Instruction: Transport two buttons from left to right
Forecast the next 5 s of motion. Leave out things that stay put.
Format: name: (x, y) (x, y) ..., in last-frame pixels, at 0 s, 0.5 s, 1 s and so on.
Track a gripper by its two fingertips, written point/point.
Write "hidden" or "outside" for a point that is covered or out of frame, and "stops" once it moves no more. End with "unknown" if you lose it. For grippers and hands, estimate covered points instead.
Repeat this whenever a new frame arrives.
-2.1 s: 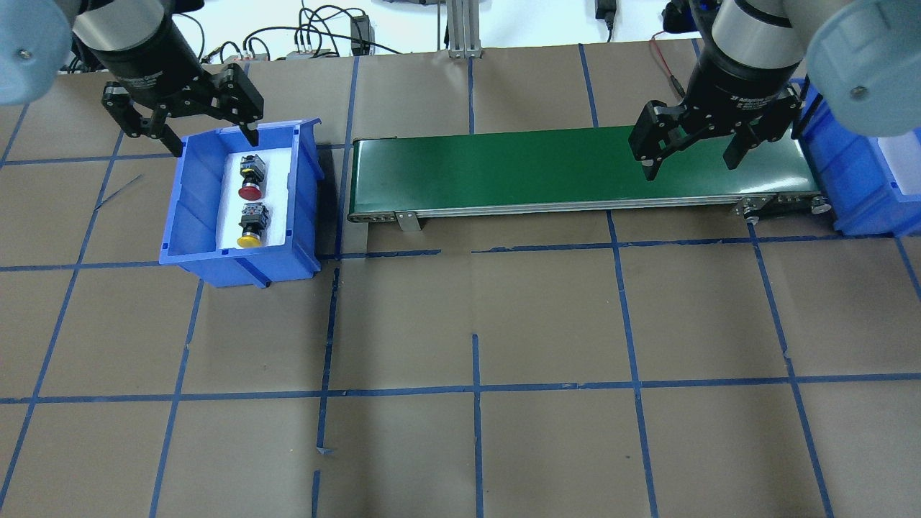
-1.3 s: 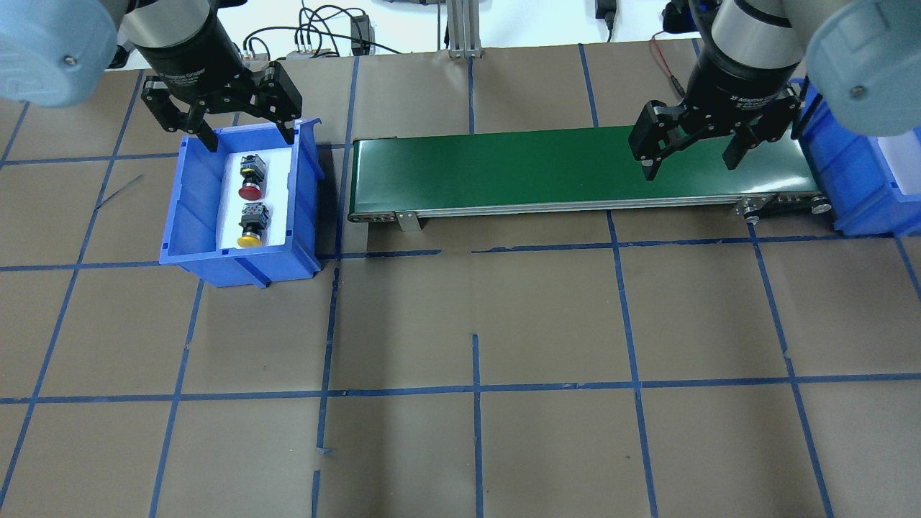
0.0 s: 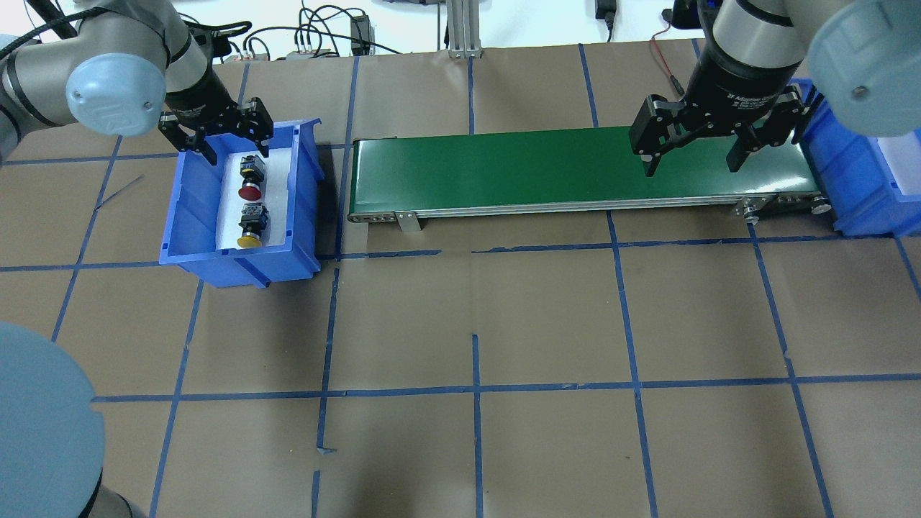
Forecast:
yellow push button: (252, 226) (252, 226) (252, 226) (252, 226) (252, 226) (250, 225) (230, 207) (206, 160) (273, 123) (362, 137) (391, 161)
robot's left gripper: (214, 159)/(265, 151) (224, 193)/(264, 187) (218, 214)/(258, 209) (225, 222)/(263, 218) (232, 230)/(269, 228) (241, 230)/(264, 228) (224, 215)/(246, 213) (189, 159)/(215, 156) (266, 122)/(291, 116) (355, 143)/(378, 137) (379, 162)/(401, 156)

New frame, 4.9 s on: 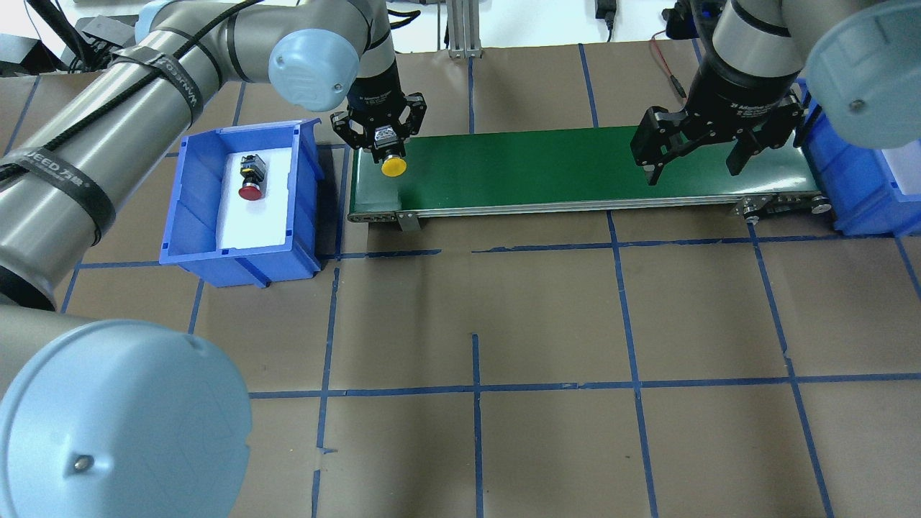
yellow push button: (390, 152) (396, 180) (405, 188) (412, 187) (418, 187) (426, 186) (433, 186) (440, 186) (447, 186) (454, 184) (460, 184)
red push button: (252, 177) (252, 177) (252, 177) (252, 177) (252, 177) (252, 177) (252, 177) (253, 176) (254, 175) (244, 161) (241, 135)
robot's left gripper: (376, 158)/(399, 152) (378, 163)/(403, 156) (347, 144)/(389, 132) (225, 119)/(279, 109) (199, 130)/(249, 124) (220, 149)/(262, 145) (232, 166)/(270, 163) (237, 170)/(271, 167) (243, 167)/(268, 165) (237, 150)/(254, 148) (223, 120)/(243, 118)
robot's right gripper: (652, 180)/(727, 170) (652, 180)/(727, 171) (654, 180)/(729, 170) (655, 179)/(729, 169) (652, 163)/(724, 154) (649, 154)/(722, 145) (649, 149)/(720, 140) (645, 151)/(716, 142) (616, 152)/(683, 143) (583, 137)/(647, 134) (554, 137)/(616, 138)

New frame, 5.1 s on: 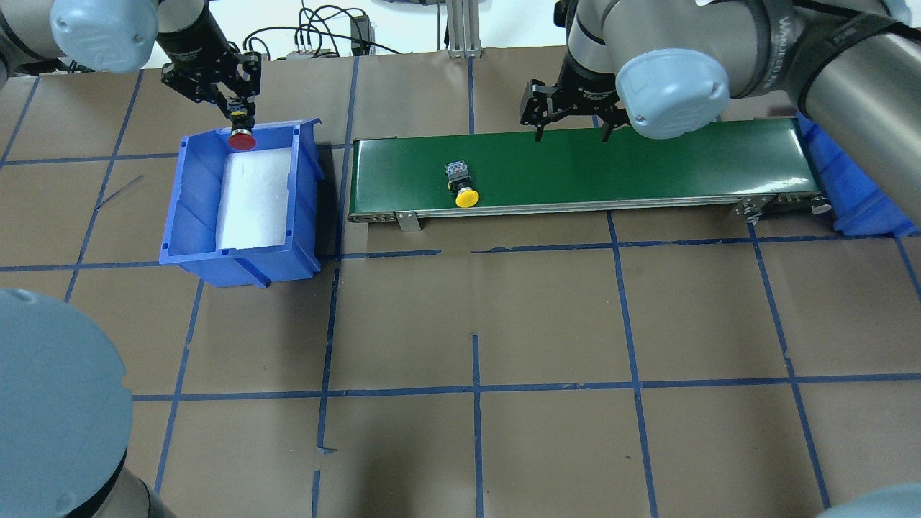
yellow push button: (462, 184) (470, 183) (477, 183) (484, 183) (490, 183) (498, 183) (532, 169) (586, 144) (670, 123) (831, 111) hidden
red push button: (240, 127) (284, 124) (317, 131) (343, 145) (368, 160) (385, 163) (394, 162) (401, 162) (408, 161) (416, 160) (424, 160)
robot's left gripper: (232, 112)/(252, 110) (275, 106)/(296, 102) (314, 119)/(333, 115) (345, 137)/(363, 132) (361, 146)/(380, 142) (339, 140)/(388, 127) (281, 118)/(335, 106) (205, 88)/(265, 81) (181, 76)/(248, 71) (193, 78)/(261, 74) (213, 97)/(280, 94)
robot's right gripper: (541, 137)/(602, 138) (509, 136)/(568, 136) (475, 138)/(529, 139) (465, 144)/(516, 143) (467, 152)/(518, 151) (478, 168)/(527, 163) (489, 174)/(522, 170) (520, 155)/(543, 152) (645, 108)/(670, 104) (794, 96)/(822, 91) (911, 113)/outside

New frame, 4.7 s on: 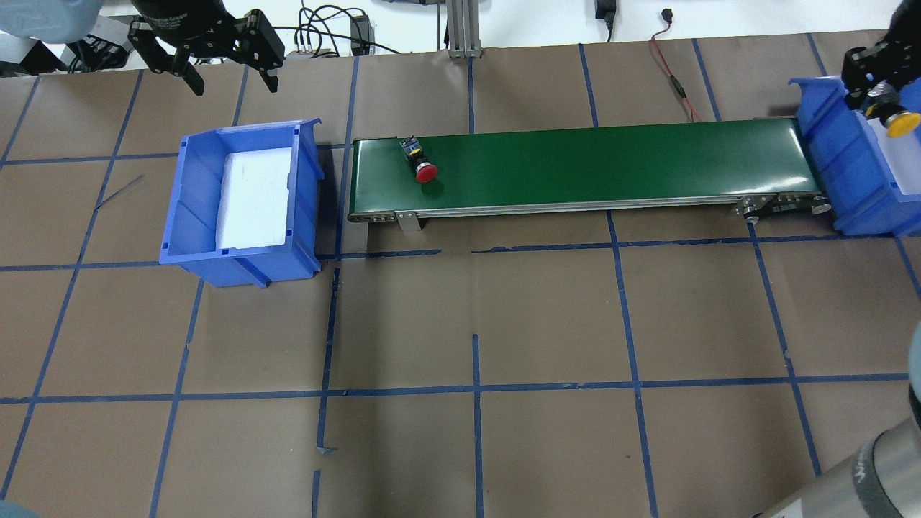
yellow push button: (894, 115) hidden (917, 142) (919, 148) (914, 164) (908, 172) stops
red push button: (419, 160) (427, 160) (435, 160) (442, 159) (451, 158) (459, 158) (467, 158) (474, 158) (482, 157) (489, 157) (498, 157)
robot's left gripper: (205, 90)/(272, 87) (214, 98)/(282, 96) (212, 98)/(280, 95) (210, 98)/(278, 96) (192, 110)/(264, 109) (183, 110)/(256, 110) stops
robot's right gripper: (854, 103)/(883, 97) (918, 117)/outside (889, 127)/(915, 122) (900, 140)/outside (893, 155)/(916, 152) (882, 161)/(904, 157) (877, 163)/(899, 160) (876, 165)/(898, 162) (876, 165)/(898, 161) (876, 165)/(900, 161) (881, 157)/(907, 153)

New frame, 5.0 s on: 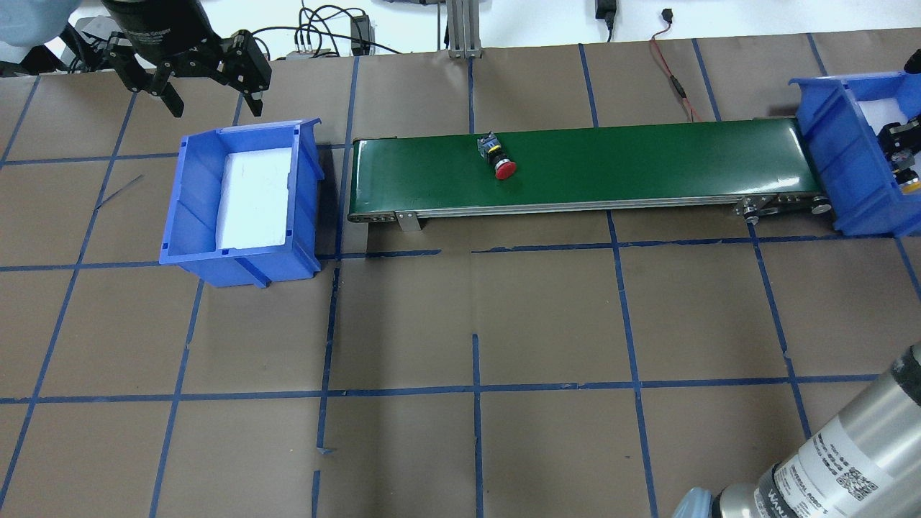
red push button: (498, 157) (505, 157) (513, 156) (520, 155) (527, 155) (536, 155) (544, 154) (552, 154) (561, 154) (568, 153) (596, 141)
robot's right gripper: (881, 157)/(907, 153) (891, 139)/(919, 134) (885, 118)/(920, 111) (807, 77)/(854, 62) (694, 70)/(741, 54) (600, 92)/(645, 80) (547, 112)/(594, 105) (533, 127)/(580, 120) (534, 146)/(581, 138) (541, 150)/(578, 143) (575, 139)/(591, 135)

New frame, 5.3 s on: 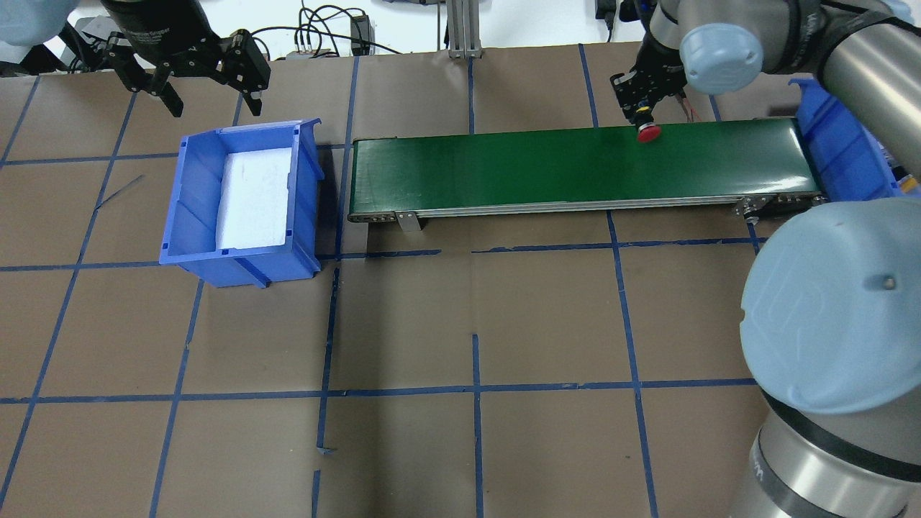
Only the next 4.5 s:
red push button: (643, 119) (756, 78) (879, 86) (883, 98) (886, 111) (888, 122) (881, 124) stops
robot's right gripper: (626, 115)/(643, 112) (738, 66)/(756, 61) (860, 77)/(879, 70) (901, 91)/(920, 85) (886, 102)/(903, 97) (870, 114)/(886, 109) (862, 119)/(879, 114) (860, 117)/(877, 112) (857, 114)/(879, 108) (879, 88)/(905, 80)

